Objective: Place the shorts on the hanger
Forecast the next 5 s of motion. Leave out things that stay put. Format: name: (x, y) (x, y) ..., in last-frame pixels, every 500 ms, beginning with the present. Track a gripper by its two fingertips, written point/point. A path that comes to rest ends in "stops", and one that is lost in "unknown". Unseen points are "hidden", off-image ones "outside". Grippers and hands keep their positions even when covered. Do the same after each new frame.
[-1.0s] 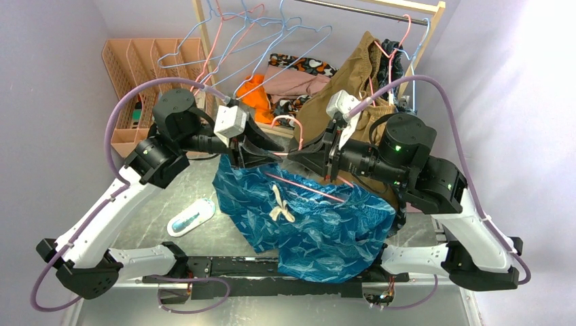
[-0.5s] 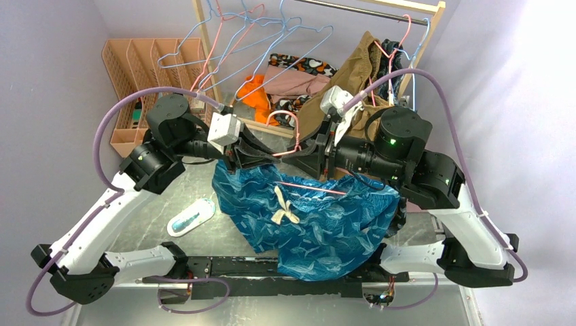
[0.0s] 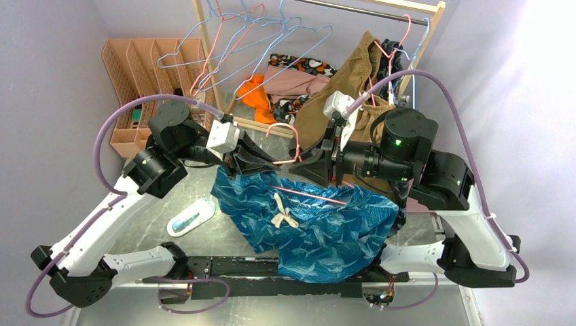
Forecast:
blue patterned shorts: (304, 222) (307, 217) (315, 206) (315, 182) (325, 130) (322, 141) (321, 144) (320, 140) (320, 133) (320, 132) (318, 129)
pink wire hanger: (301, 174) (312, 166) (330, 147) (330, 110) (353, 69) (341, 68) (348, 71) (353, 67) (355, 59) (354, 55) (351, 52)
robot's left gripper: (281, 165)/(281, 166) (275, 136)/(276, 174) (208, 119)/(232, 154) (193, 137)/(219, 161) (184, 137)/(212, 157) (190, 137)/(217, 157) (197, 144)/(224, 162) (205, 159)/(230, 175) (211, 164)/(235, 180) stops
robot's right gripper: (289, 169)/(292, 161) (296, 164)/(296, 163) (332, 129)/(333, 128) (321, 99)/(321, 99) (352, 48)/(352, 48) (340, 59)/(340, 59) (350, 63)/(350, 63) (355, 55)/(355, 55) (359, 49)/(360, 49) (358, 46)/(358, 46) (356, 44)/(356, 44)

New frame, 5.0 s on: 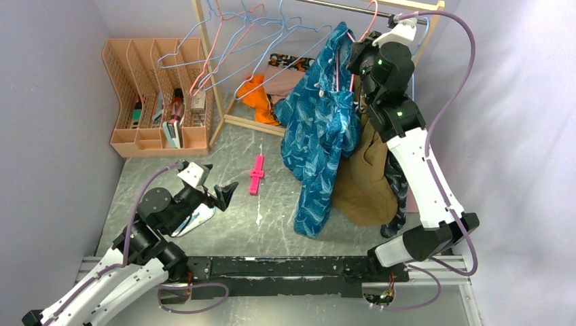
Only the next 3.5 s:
robot's right gripper: (355, 44)/(356, 44) (349, 47)/(349, 47) (340, 49)/(351, 53) (348, 62)/(361, 66) (351, 74)/(351, 74) (352, 64)/(352, 65) (340, 73)/(348, 75) (335, 90)/(361, 92)

